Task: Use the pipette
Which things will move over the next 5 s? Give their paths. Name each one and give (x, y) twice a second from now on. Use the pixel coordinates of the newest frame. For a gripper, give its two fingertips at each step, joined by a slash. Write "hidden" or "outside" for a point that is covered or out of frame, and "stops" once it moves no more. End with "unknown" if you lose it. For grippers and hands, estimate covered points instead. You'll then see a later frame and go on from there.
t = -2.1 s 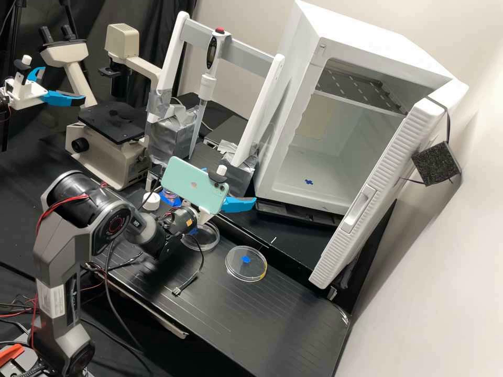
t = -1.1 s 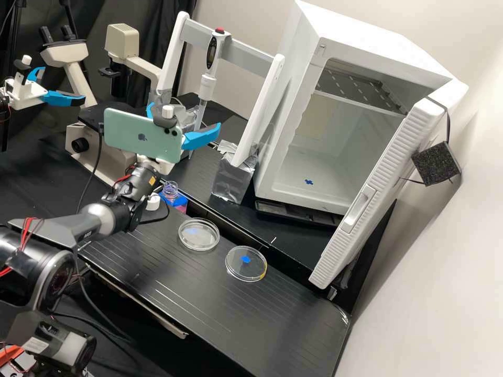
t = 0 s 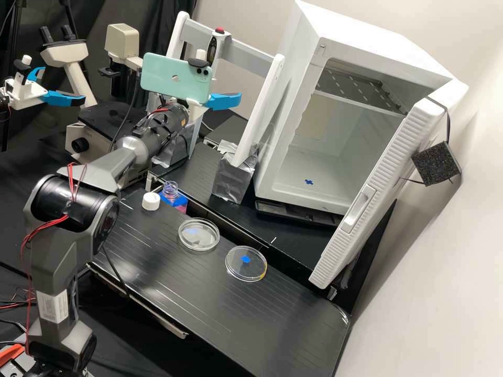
white pipette with red button: (207, 85) (207, 85) (207, 85) (207, 85) (207, 85) (207, 85) (207, 85) (211, 81) (218, 75) (218, 75) (210, 86)
robot's right gripper: (220, 88)/(205, 84) (222, 88)/(208, 83) (223, 89)/(208, 84) (217, 88)/(202, 83) (217, 85)/(203, 81) (214, 85)/(200, 80) (216, 85)/(202, 80) (216, 84)/(202, 79) (227, 81)/(212, 75) (229, 74)/(213, 68) (221, 88)/(205, 81)

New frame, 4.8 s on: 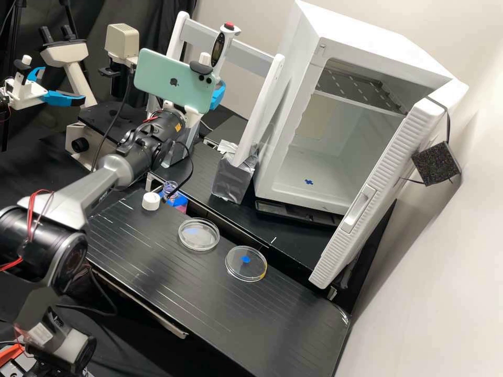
white pipette with red button: (211, 81) (209, 93) (202, 106) (194, 119) (179, 125) (173, 138) (174, 149) (176, 155) (181, 145) (184, 126) (196, 129)
robot's right gripper: (222, 85)/(206, 77) (218, 99)/(203, 91) (206, 117)/(190, 109) (206, 123)/(191, 116) (189, 128)/(174, 122) (183, 138)/(167, 133) (181, 150)/(167, 145) (186, 156)/(172, 151) (191, 148)/(177, 142) (195, 127)/(180, 121) (199, 117)/(182, 109)

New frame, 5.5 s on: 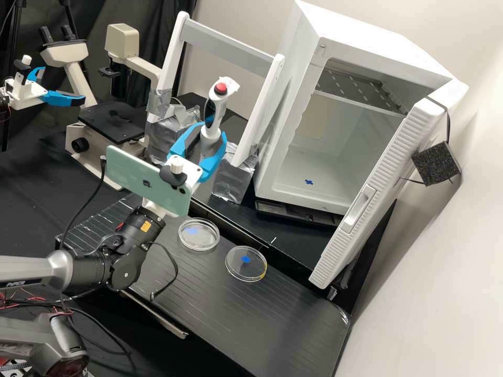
white pipette with red button: (210, 137) (220, 165) (225, 182) (220, 170) (193, 118) (175, 63) (191, 61) (191, 67) (191, 72) (196, 71) (201, 68)
robot's right gripper: (223, 142)/(206, 132) (236, 178)/(220, 165) (239, 185)/(223, 172) (238, 185)/(223, 172) (198, 110)/(178, 104) (191, 62)/(172, 59) (217, 65)/(201, 61) (225, 81)/(210, 75) (194, 79)/(179, 74) (214, 48)/(197, 42) (212, 70)/(196, 65)

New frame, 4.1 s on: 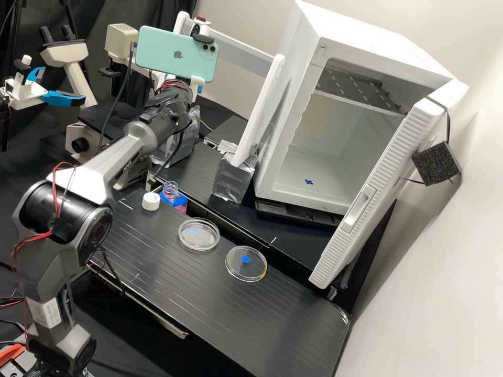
white pipette with red button: (191, 73) (197, 70) (202, 67) (208, 71) (214, 81) (213, 87) stops
robot's right gripper: (197, 75)/(181, 70) (215, 51)/(198, 45) (213, 68)/(197, 63) (216, 70)/(201, 65) (224, 81)/(209, 76) (223, 87)/(207, 81) (241, 95)/(187, 75) (247, 93)/(193, 72) (247, 105)/(192, 77) (254, 119)/(193, 79) (253, 142)/(195, 99)

